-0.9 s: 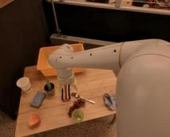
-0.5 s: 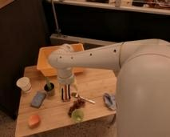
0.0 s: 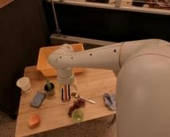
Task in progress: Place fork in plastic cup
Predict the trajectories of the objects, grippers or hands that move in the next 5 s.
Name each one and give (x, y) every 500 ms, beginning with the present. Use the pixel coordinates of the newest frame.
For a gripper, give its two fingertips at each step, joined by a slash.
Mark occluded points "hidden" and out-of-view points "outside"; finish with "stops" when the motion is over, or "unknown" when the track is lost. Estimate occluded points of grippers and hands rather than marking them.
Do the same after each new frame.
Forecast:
robot's right gripper: (60, 90)/(76, 88) (60, 90)/(76, 88) (60, 90)/(76, 88) (60, 90)/(76, 88) (66, 88)/(81, 84) (68, 88)/(82, 83) (69, 92)/(81, 86) (70, 94)/(80, 86) (70, 97)/(79, 89) (70, 99)/(79, 91) (73, 98)/(77, 94)

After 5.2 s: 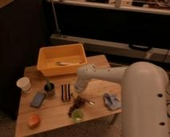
metal fork: (82, 99) (81, 100) (84, 93) (80, 94) (77, 95) (74, 97) (74, 99) (75, 101) (75, 103) (75, 104) (75, 105)
robot's right gripper: (73, 96)/(76, 94) (74, 94)/(75, 93) (79, 86)/(80, 86) (78, 78)/(79, 77) (71, 82)/(73, 81) (70, 87)/(72, 87) (71, 91)/(72, 91) (70, 94)/(71, 94) (71, 96)/(72, 96) (71, 96)/(72, 95) (67, 98)/(73, 94)

